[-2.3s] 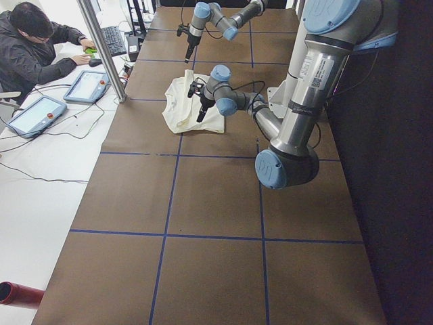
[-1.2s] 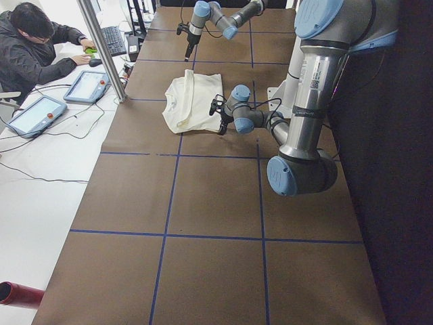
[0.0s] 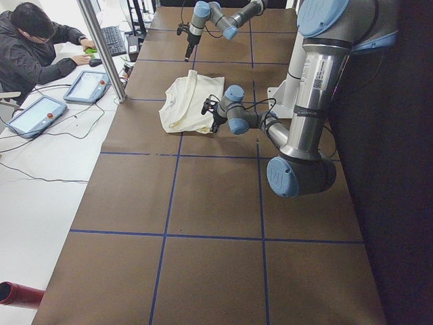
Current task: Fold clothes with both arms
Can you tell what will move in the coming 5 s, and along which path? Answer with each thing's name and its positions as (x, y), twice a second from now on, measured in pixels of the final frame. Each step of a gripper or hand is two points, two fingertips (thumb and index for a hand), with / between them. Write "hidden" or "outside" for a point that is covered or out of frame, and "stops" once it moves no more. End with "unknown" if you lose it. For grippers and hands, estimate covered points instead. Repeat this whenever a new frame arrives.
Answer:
cream shirt: (191, 104) (185, 107) (180, 109) (176, 111) (176, 111) (176, 111) (176, 111) (176, 111) (176, 111) (179, 109) (189, 105)
robot's left gripper: (213, 131)/(213, 130) (171, 138)/(171, 137) (143, 129)/(143, 129) (137, 131)/(141, 125) (140, 134)/(148, 123) stops
robot's right gripper: (187, 62)/(190, 55) (187, 62)/(190, 55) (187, 62)/(190, 54) (190, 68)/(194, 61) (197, 80)/(202, 76) (198, 86)/(203, 81) (197, 87)/(202, 83) (199, 90)/(203, 86) (200, 88)/(201, 88) (207, 86)/(208, 85) (221, 84)/(222, 83)

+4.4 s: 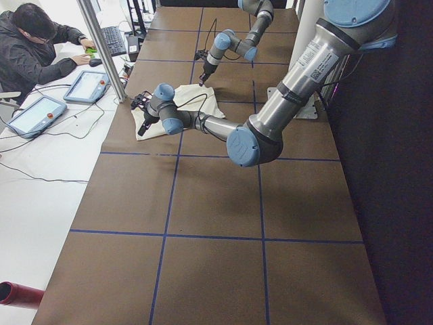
cream shirt: (177, 110) (187, 106) (194, 103) stops
robot's right gripper: (203, 86)/(203, 86) (220, 84)/(220, 84) (223, 83)/(224, 78) (225, 85)/(222, 75) (226, 92)/(221, 81) (229, 93)/(222, 83) (232, 95)/(225, 85) stops

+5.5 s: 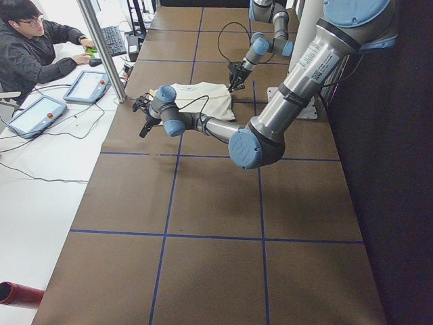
robot's left gripper: (143, 137)/(151, 125) (143, 137)/(151, 125) (143, 136)/(152, 125) (144, 136)/(153, 125) (146, 136)/(154, 124) (147, 135)/(155, 123) (147, 135)/(155, 123) (148, 135)/(156, 123) (148, 136)/(156, 124) (151, 133)/(159, 121) (174, 124)/(179, 110)
robot's right gripper: (230, 93)/(229, 91) (230, 92)/(230, 92) (229, 88)/(229, 88) (230, 82)/(230, 82) (230, 82)/(229, 80) (224, 81)/(221, 71) (212, 86)/(210, 76) (211, 91)/(208, 80) (207, 87)/(204, 76) (200, 77)/(198, 66) (204, 71)/(204, 64)

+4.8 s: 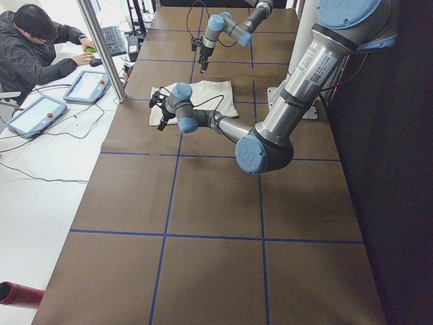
human hand (person's right) on the left: (89, 53)/(95, 56) (87, 53)/(93, 57) (86, 53)/(90, 57) (83, 51)/(87, 55) (79, 50)/(84, 52) (31, 29)/(36, 24) (21, 26)/(25, 18) (22, 27)/(25, 20) (23, 28)/(26, 20) (22, 28)/(25, 19) (16, 25)/(20, 15)
robot's left gripper: (162, 128)/(168, 115) (196, 118)/(199, 103) (224, 116)/(221, 102) (230, 119)/(226, 108) (233, 119)/(230, 108) (235, 117)/(232, 107) (233, 113)/(233, 110) (233, 111)/(233, 110) stops
robot's right gripper: (202, 73)/(201, 64) (206, 68)/(208, 64) (207, 65)/(210, 63) (206, 64)/(210, 63) (206, 64)/(210, 63) (206, 64)/(210, 63) (206, 65)/(210, 63) (206, 69)/(211, 67) (213, 80)/(219, 77) (216, 85)/(222, 81) (218, 86)/(222, 82)

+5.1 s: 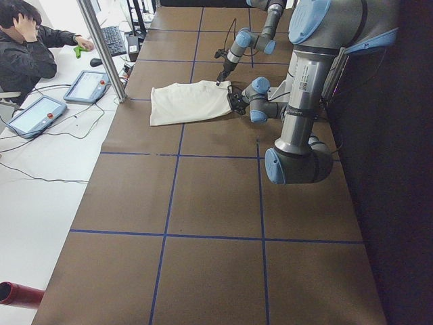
cream shirt: (191, 102) (191, 102) (195, 100) (201, 99) (211, 100) (221, 101) (219, 103) (217, 105) stops
human hand (person's right) on the left: (15, 25)/(20, 15) (22, 29)/(23, 19) stops
robot's left gripper: (233, 109)/(233, 109) (233, 109)/(233, 109) (234, 106)/(234, 106) (242, 85)/(242, 84) (251, 71)/(250, 71) (236, 79)/(235, 78) (218, 93)/(217, 93) (212, 101)/(212, 100) (211, 104)/(211, 104) (207, 106)/(207, 98) (201, 106)/(202, 93)
robot's right gripper: (218, 86)/(222, 82) (219, 85)/(220, 84) (219, 82)/(219, 82) (230, 68)/(230, 68) (244, 57)/(244, 57) (229, 68)/(230, 68) (213, 80)/(213, 79) (209, 84)/(209, 84) (207, 85)/(209, 83) (203, 81)/(207, 77) (209, 81)/(213, 75)

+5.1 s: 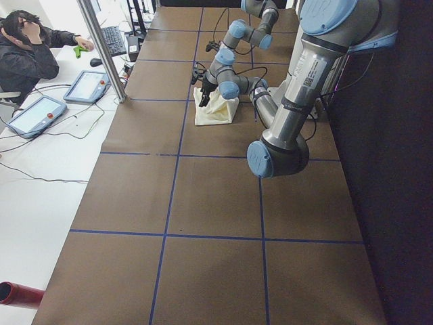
robot's left gripper: (200, 106)/(202, 93) (200, 106)/(202, 93) (201, 107)/(202, 94) (201, 108)/(202, 94) (202, 107)/(203, 94) (212, 107)/(215, 93) (223, 105)/(230, 91) (219, 105)/(229, 94) (217, 109)/(227, 99) (218, 108)/(228, 98) (221, 110)/(232, 99)
robot's right gripper: (210, 82)/(214, 76) (209, 88)/(213, 84) (207, 89)/(209, 87) (200, 88)/(200, 88) (192, 85)/(194, 83) (186, 75)/(190, 68) (185, 71)/(189, 65) stops

